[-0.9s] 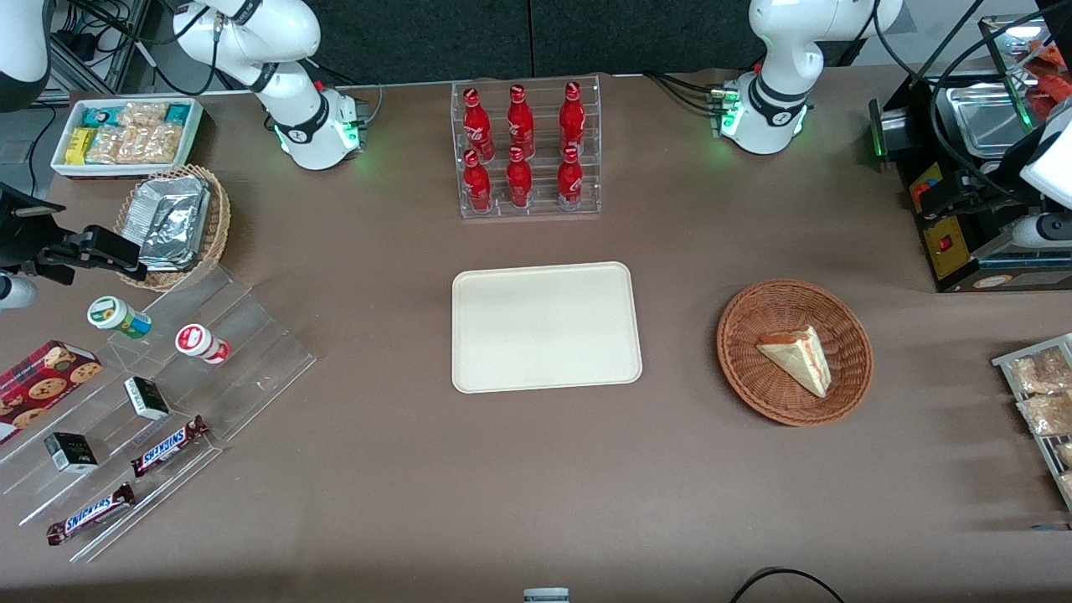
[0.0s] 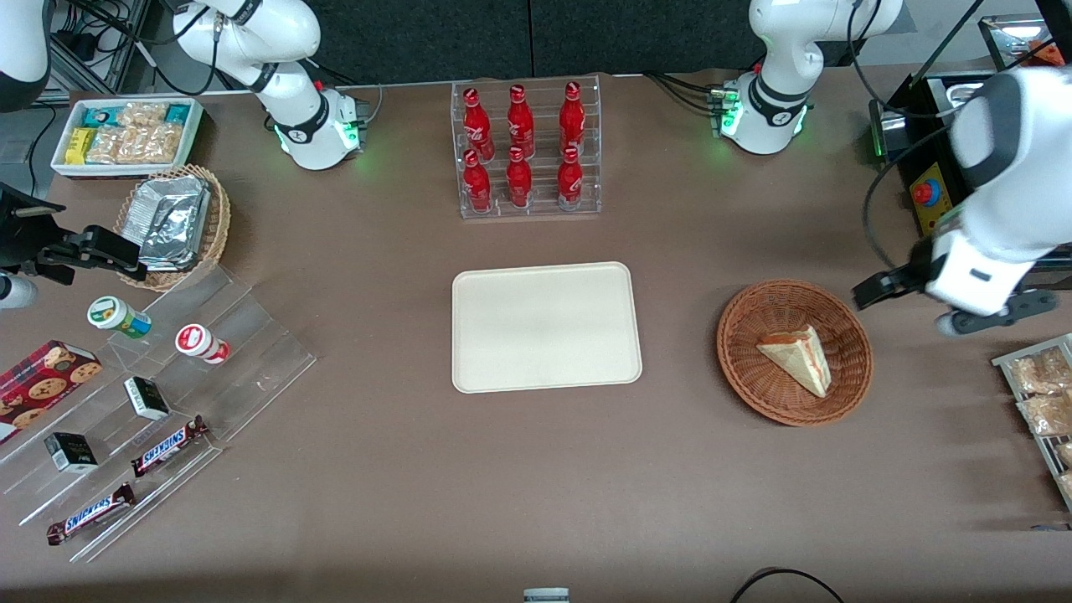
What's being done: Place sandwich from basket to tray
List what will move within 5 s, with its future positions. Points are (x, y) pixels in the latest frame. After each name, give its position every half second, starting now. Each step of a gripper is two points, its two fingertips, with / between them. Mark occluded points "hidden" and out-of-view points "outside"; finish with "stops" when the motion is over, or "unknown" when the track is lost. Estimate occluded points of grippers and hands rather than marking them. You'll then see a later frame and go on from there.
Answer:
triangular sandwich: (799, 358) (799, 358) (799, 358) (799, 358) (793, 357) (758, 347) (722, 336) (676, 332) (609, 337) (555, 336) (543, 323)
gripper: (860, 304)/(914, 288) (809, 341)/(848, 314) (796, 347)/(830, 319) (787, 355)/(820, 328) (790, 352)/(805, 340) (817, 329)/(824, 324) (753, 307)/(760, 302) (655, 305)/(663, 302) (572, 309)/(579, 308) (550, 312)/(558, 311) (540, 302)/(549, 302)

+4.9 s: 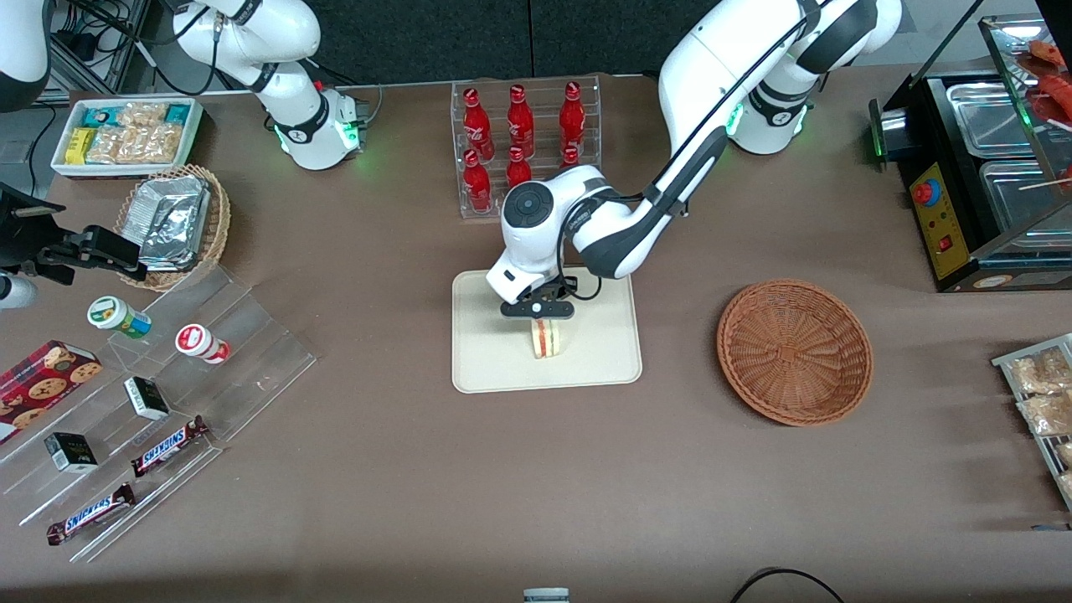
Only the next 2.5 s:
gripper: (540, 302)/(548, 302) (530, 306)/(564, 305) (578, 326)/(629, 312) (714, 333)/(769, 308) (836, 286)/(902, 272) (900, 242)/(968, 238)

